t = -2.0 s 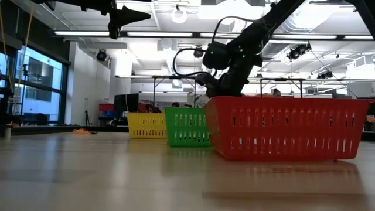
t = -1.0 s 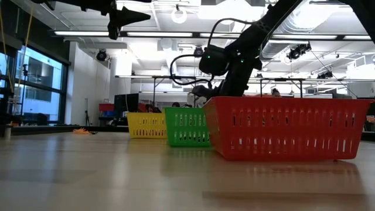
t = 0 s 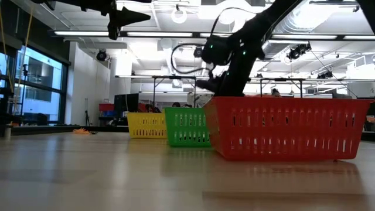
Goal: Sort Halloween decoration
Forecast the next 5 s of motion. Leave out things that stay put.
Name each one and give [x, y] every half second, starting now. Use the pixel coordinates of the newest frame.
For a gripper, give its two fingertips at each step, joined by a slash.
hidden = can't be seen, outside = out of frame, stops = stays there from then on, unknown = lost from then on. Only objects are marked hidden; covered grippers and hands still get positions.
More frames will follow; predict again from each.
small grey Halloween decoration: hidden [221, 84] hidden hidden hidden [185, 79] hidden hidden hidden hidden hidden
robot's left gripper: [151, 17]/[152, 3] [151, 17]/[152, 3] [153, 4]/outside outside [152, 2]/outside [151, 5]/outside stops
robot's right gripper: [216, 125]/[216, 125] [223, 76]/[223, 76] outside outside outside [189, 55]/[189, 55] [192, 114]/[192, 114] [197, 120]/[198, 120] [200, 77]/[202, 83] [234, 15]/[236, 25] outside/[238, 6]

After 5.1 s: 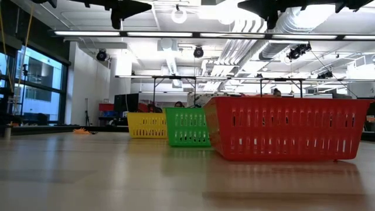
robot's left gripper: [152, 7]/outside [151, 18]/[154, 6] [108, 95]/[117, 93] [99, 126]/[108, 127] [95, 132]/[105, 134] [99, 134]/[101, 134] [100, 124]/[101, 124] [99, 112]/[105, 112] [84, 126]/[94, 127] [89, 128]/[101, 128] [87, 129]/[98, 130]
robot's right gripper: outside/[238, 5] outside/[238, 5] outside/[238, 6] outside/[238, 8] outside/[238, 9] outside/[238, 11] [238, 2]/[238, 14] [238, 4]/[239, 17] [238, 10]/[240, 21] [238, 12]/[241, 24] [238, 16]/[241, 27]

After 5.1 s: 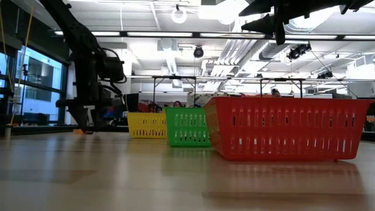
small black Halloween decoration: [89, 133] [90, 133] [92, 133] [93, 133] hidden hidden hidden hidden hidden hidden [198, 109]
robot's left gripper: [86, 131]/[97, 131] [87, 134]/[98, 135] [90, 134]/[95, 135] [93, 133]/[94, 133] [103, 118]/[103, 118] [142, 47]/[142, 47] outside outside outside [185, 5]/[185, 5] [195, 86]/[195, 86]
robot's right gripper: [238, 16]/[241, 27] [239, 17]/[241, 28] [239, 19]/[242, 30] [239, 19]/[242, 30] [239, 20]/[242, 31] [239, 22]/[243, 33] [239, 17]/[242, 27] outside/[238, 3] outside/[238, 0] stops

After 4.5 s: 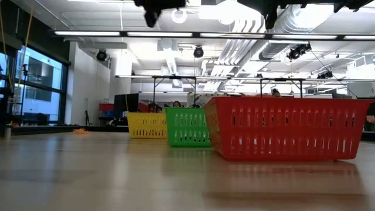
small black Halloween decoration: hidden [198, 109] [193, 117] hidden hidden hidden hidden hidden hidden hidden hidden
robot's left gripper: [185, 5]/[185, 5] [195, 86]/[195, 86] [192, 124]/[192, 124] [192, 124]/[193, 124] [196, 114]/[198, 111] [196, 54]/[199, 43] [175, 2]/outside [161, 0]/outside [161, 1]/outside [161, 1]/outside [161, 4]/outside
robot's right gripper: outside outside outside/[238, 1] outside/[238, 1] outside/[238, 1] outside/[238, 1] outside/[237, 1] outside/[238, 1] outside/[237, 1] outside [256, 57]/[265, 61]

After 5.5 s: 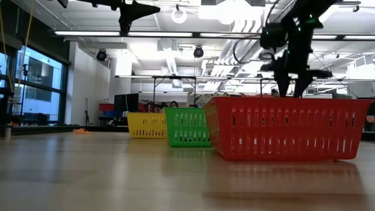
robot's right gripper: [283, 100]/[294, 101] [288, 125]/[301, 128] [287, 127]/[300, 130] [291, 138]/[305, 140] [296, 139]/[297, 139] [292, 119]/[292, 119] [258, 69]/[258, 69] outside outside outside outside

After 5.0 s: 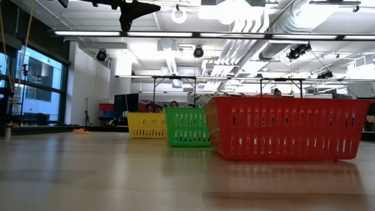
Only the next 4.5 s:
robot's right gripper: outside [211, 26]/[211, 26] [205, 114]/[205, 114] [203, 128]/[203, 128] [203, 125]/[203, 125] [211, 104]/[210, 108] [245, 59]/[243, 65] outside/[245, 17] outside outside

